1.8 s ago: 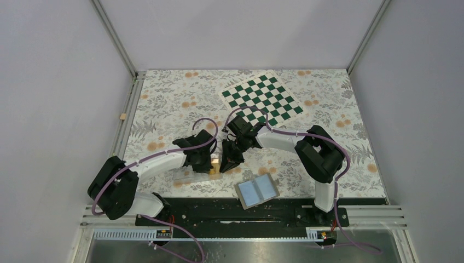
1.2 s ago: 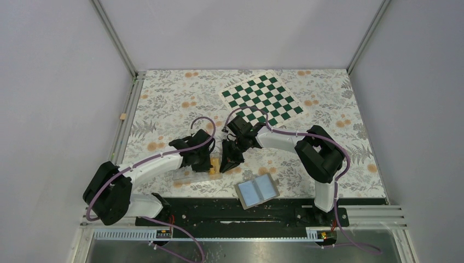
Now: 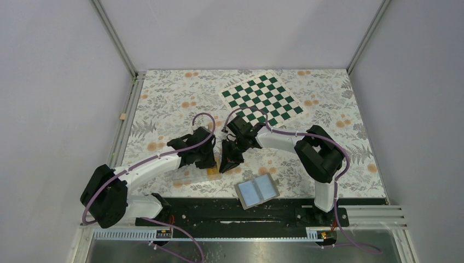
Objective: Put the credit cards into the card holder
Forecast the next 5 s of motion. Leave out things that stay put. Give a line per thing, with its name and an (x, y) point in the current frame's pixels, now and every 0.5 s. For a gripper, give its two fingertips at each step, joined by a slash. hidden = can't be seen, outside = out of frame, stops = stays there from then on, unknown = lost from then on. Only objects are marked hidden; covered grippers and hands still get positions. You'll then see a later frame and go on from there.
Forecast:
gold credit card: (213, 165) (212, 159) (216, 157) (227, 159) (237, 164) (251, 175) (262, 181) stops
robot's left gripper: (213, 166)/(216, 165) (214, 166)/(214, 166) (215, 157)/(215, 157) (230, 162)/(230, 162) (230, 164)/(232, 162) (227, 177)/(234, 173) (236, 189)/(240, 188) (236, 195)/(236, 195) stops
robot's right gripper: (221, 172)/(221, 172) (221, 170)/(225, 171) (232, 159)/(241, 159) (238, 163)/(242, 166) (237, 161)/(237, 161) (251, 172)/(251, 172) (266, 181)/(266, 181) stops

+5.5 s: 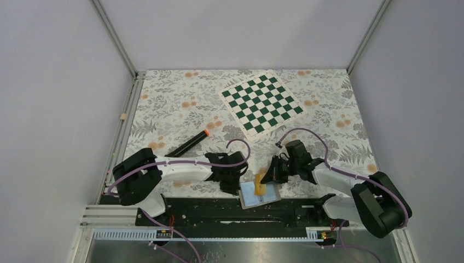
gold credit card: (260, 184) (261, 186) (260, 187) (260, 190) (261, 193) (260, 194) (262, 194) (267, 193) (272, 192) (272, 192) (266, 194)
open card holder with blue pockets: (260, 193) (260, 194) (260, 194) (261, 194) (261, 195) (261, 195) (263, 195) (268, 193) stops
robot's left gripper: (237, 194)/(237, 194) (237, 194)/(238, 194) (238, 194)/(238, 194) (238, 194)/(238, 194) (238, 194)/(239, 194) (238, 194)/(238, 194) (238, 194)/(238, 194) (239, 193)/(239, 193) (244, 191)/(245, 191) stops
robot's right gripper: (261, 182)/(261, 182) (262, 185)/(262, 185) (261, 186)/(261, 186) (261, 187)/(261, 187) (262, 192)/(262, 192) (259, 192)/(259, 192) (255, 193)/(263, 194) (255, 192)/(268, 192) (256, 190)/(272, 189) (261, 191)/(277, 189) (260, 192)/(270, 191)

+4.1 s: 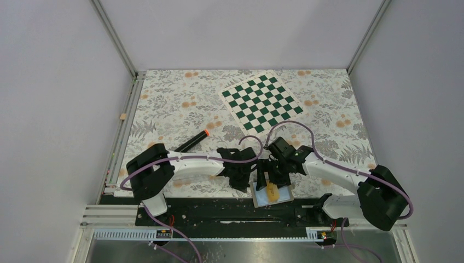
gold credit card: (272, 192) (272, 192) (264, 194) (253, 189) (246, 185) stops
open card holder with blue pockets: (272, 193) (272, 193) (270, 194) (261, 189) (255, 185) stops
robot's left gripper: (246, 191)/(246, 191) (248, 192)/(248, 192) (247, 191)/(248, 191) (242, 186)/(244, 186) (227, 168)/(237, 168) (206, 167)/(214, 164) (205, 170)/(212, 168) (208, 171)/(210, 171) stops
robot's right gripper: (257, 189)/(273, 188) (261, 191)/(276, 189) (259, 192)/(267, 192) (253, 190)/(259, 191) (243, 180)/(255, 181) (243, 177)/(257, 177) (225, 165)/(236, 165) (219, 170)/(222, 170) stops

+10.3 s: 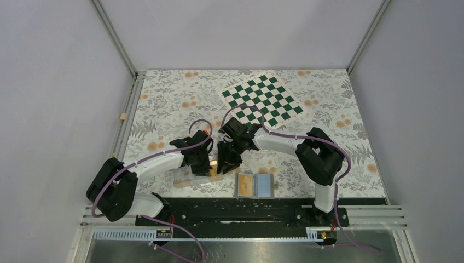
gold credit card: (213, 169) (213, 168) (214, 168) (214, 168) (213, 166) (212, 160) (223, 156) (254, 167) (267, 172) (263, 173) (255, 175)
robot's left gripper: (209, 175)/(210, 174) (209, 173)/(210, 173) (209, 175)/(210, 175) (210, 172)/(211, 172) (216, 170)/(217, 169) (209, 164)/(209, 164) (220, 159)/(220, 159) (255, 174)/(256, 174) (264, 176)/(264, 176) (260, 176)/(261, 176) (247, 181)/(248, 181)
robot's right gripper: (218, 173)/(223, 173) (218, 173)/(223, 173) (218, 173)/(223, 173) (218, 173)/(223, 173) (218, 173)/(223, 173) (218, 170)/(225, 170) (244, 171)/(255, 172) (264, 182)/(276, 185) (274, 179)/(285, 183) (274, 182)/(282, 185) (273, 182)/(282, 185)

